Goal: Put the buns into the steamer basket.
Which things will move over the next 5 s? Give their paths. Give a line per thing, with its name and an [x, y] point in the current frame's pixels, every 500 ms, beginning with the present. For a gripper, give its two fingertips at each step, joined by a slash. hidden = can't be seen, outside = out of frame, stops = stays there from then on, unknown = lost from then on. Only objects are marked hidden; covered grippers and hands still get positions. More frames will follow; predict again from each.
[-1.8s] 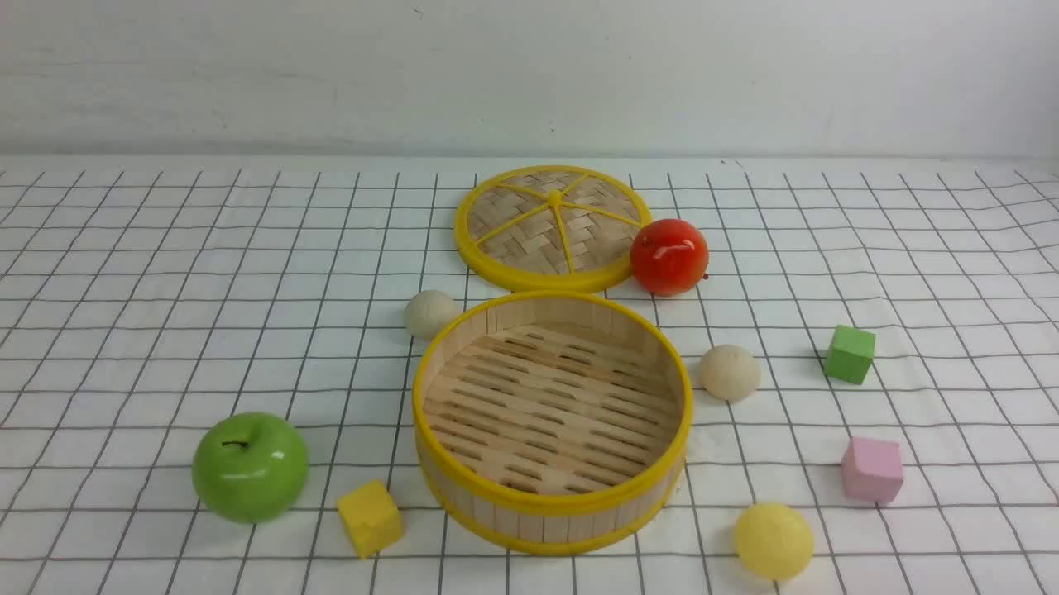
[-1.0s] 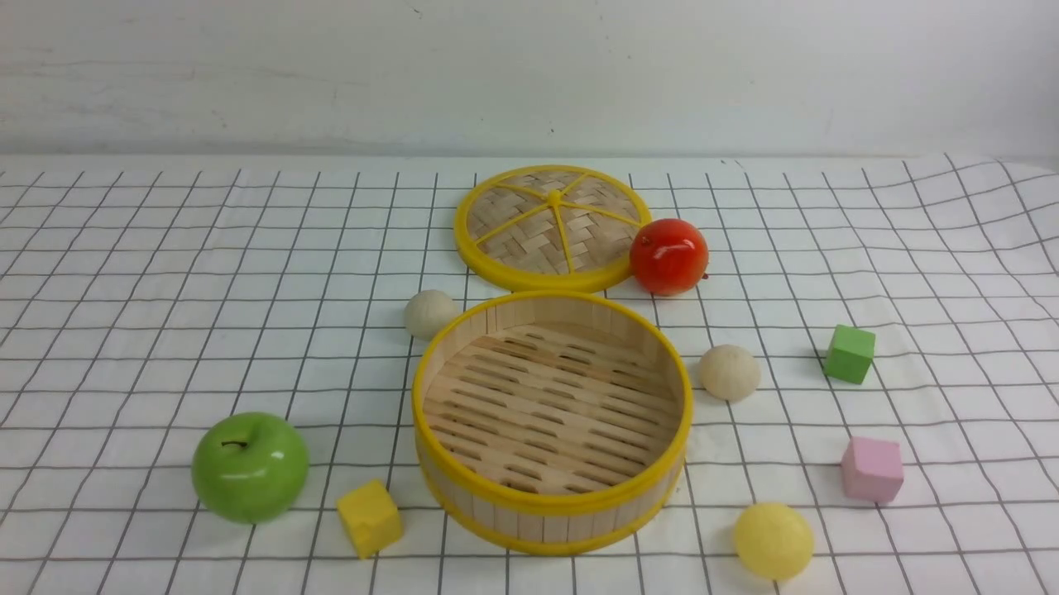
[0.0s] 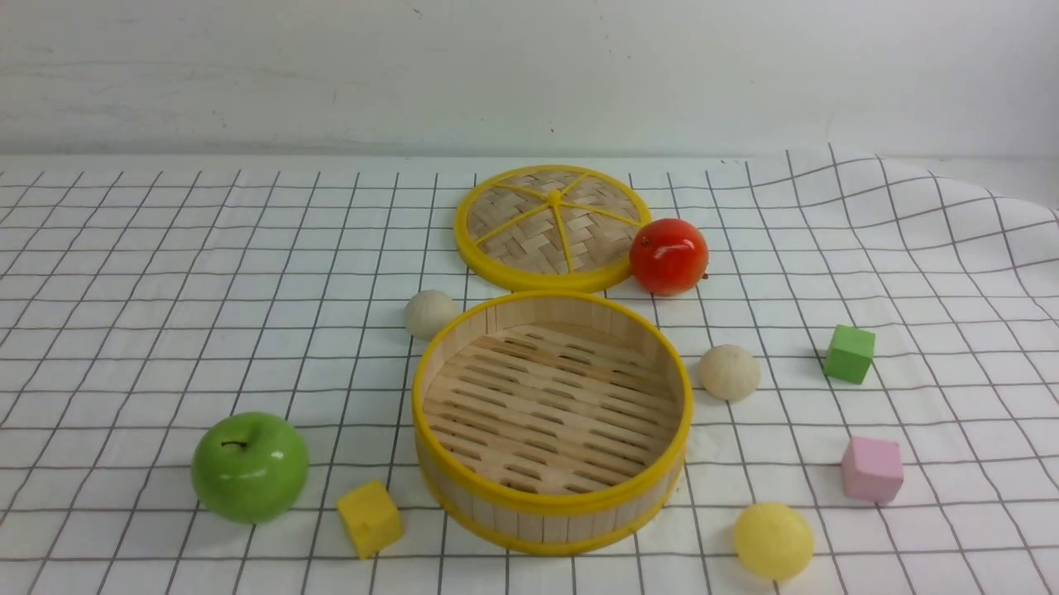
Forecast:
white bun: [432, 316] [432, 316] [432, 316] [432, 316] [432, 316] [430, 319] [430, 299] [501, 327] [506, 374] stops
robot's left gripper: outside [118, 372]/[154, 352] [294, 302]/[325, 293] [392, 261]/[421, 255] [413, 283]/[439, 282] [420, 308]/[441, 307] [431, 282]/[431, 282] [499, 307]/[500, 307] [487, 350]/[519, 348] [344, 160]/[425, 154] outside

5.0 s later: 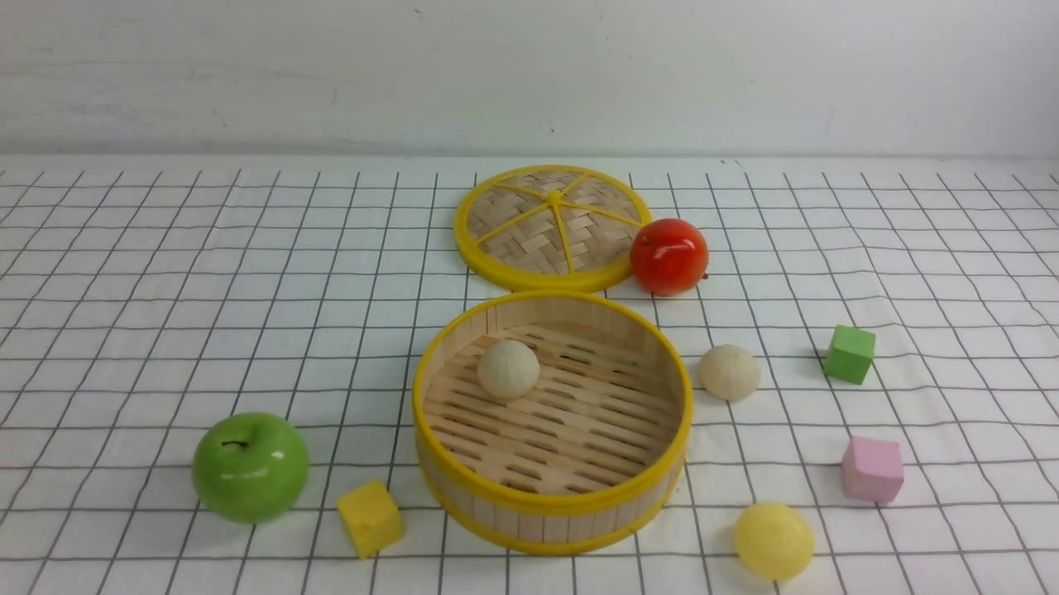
robot's right gripper: outside outside outside outside outside outside outside outside outside outside [895, 448]/[933, 447]

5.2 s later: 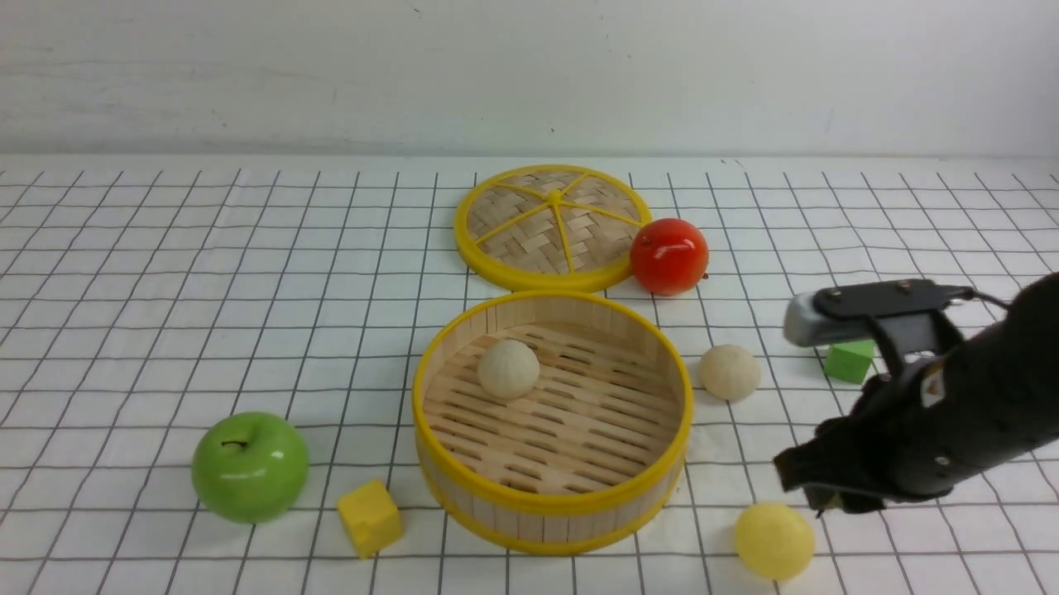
yellow bun: [773, 540] [773, 541] [771, 544] [710, 385] [587, 438] stops
white bun: [728, 372] [728, 372] [728, 372] [728, 372] [728, 372] [728, 372] [728, 372] [736, 364] [695, 294] [585, 346] [582, 355]
robot's right gripper: [806, 493]/[840, 486] [755, 527]/[788, 520] [763, 529]/[770, 527] [713, 369]/[715, 368] [588, 420]/[595, 419] [583, 322]/[634, 308] [729, 312]/[770, 307] [727, 357]/[740, 355] [694, 276]/[697, 276] [582, 342]/[594, 343] [556, 270]/[618, 274]

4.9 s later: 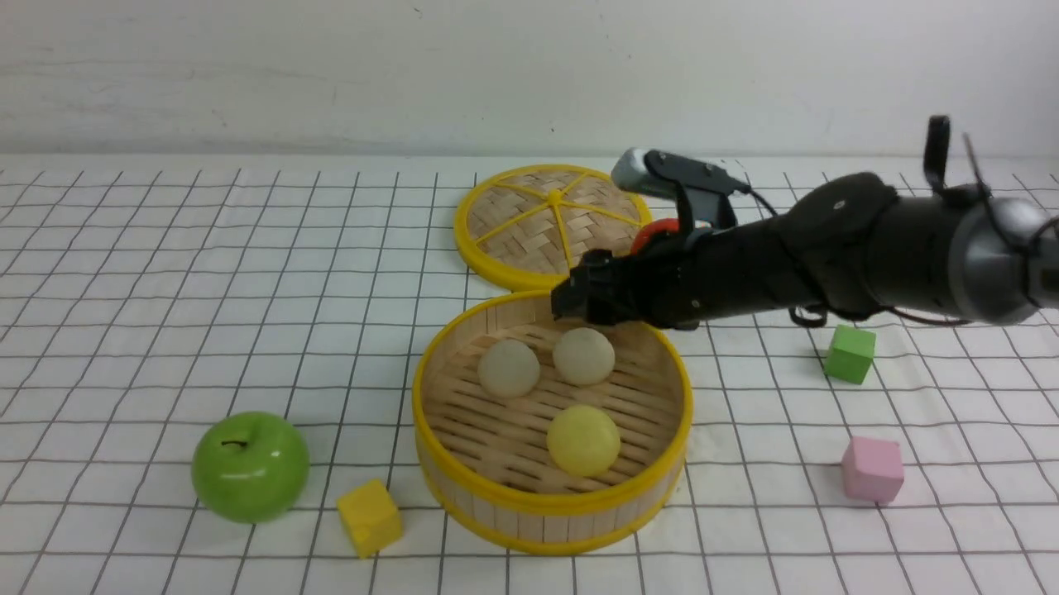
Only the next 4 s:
robot's right gripper: [557, 302]/[614, 306] [656, 280]/[707, 266] [890, 434]/[890, 434] outside outside outside outside stops

